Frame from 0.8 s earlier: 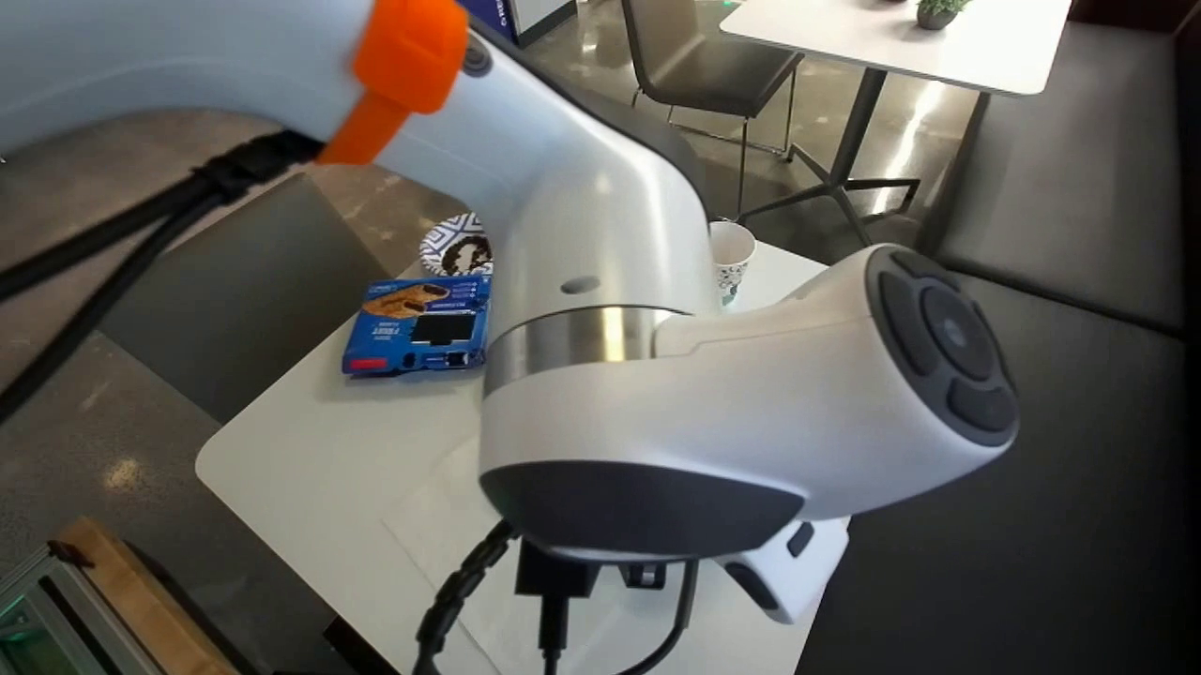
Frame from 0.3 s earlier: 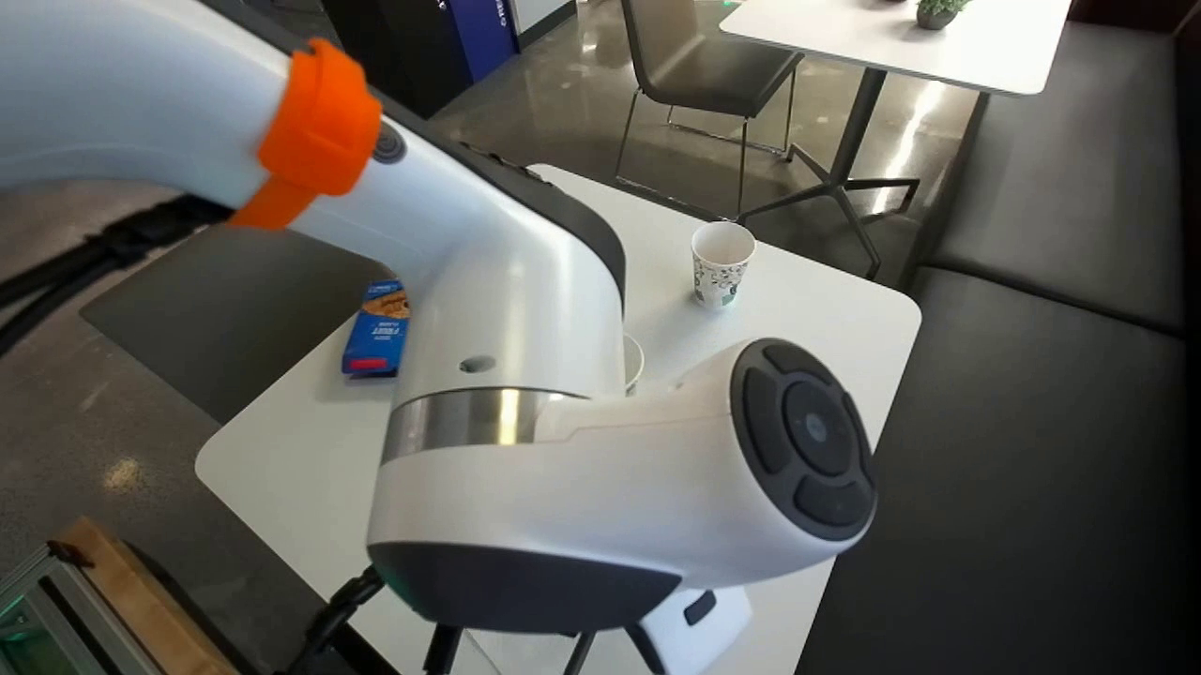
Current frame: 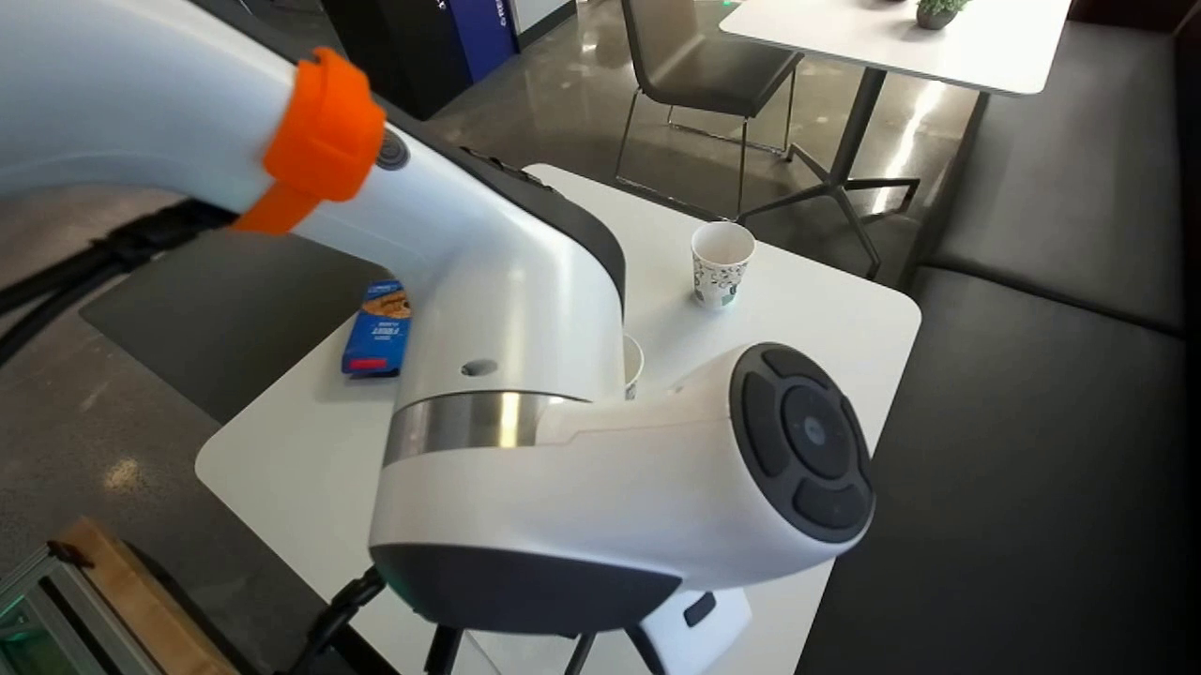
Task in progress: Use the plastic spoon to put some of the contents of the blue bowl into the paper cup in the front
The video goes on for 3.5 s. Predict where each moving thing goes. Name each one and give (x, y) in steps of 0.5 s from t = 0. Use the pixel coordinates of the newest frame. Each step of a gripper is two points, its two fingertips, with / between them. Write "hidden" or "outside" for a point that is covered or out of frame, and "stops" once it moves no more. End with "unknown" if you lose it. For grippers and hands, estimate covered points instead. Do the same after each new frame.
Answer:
gripper: (549, 563)/(552, 549) (551, 578)/(554, 563) (522, 595)/(526, 581) (512, 575)/(516, 562) (516, 573)/(520, 559) (520, 595)/(527, 532) (501, 602)/(481, 502) (513, 587)/(477, 485)

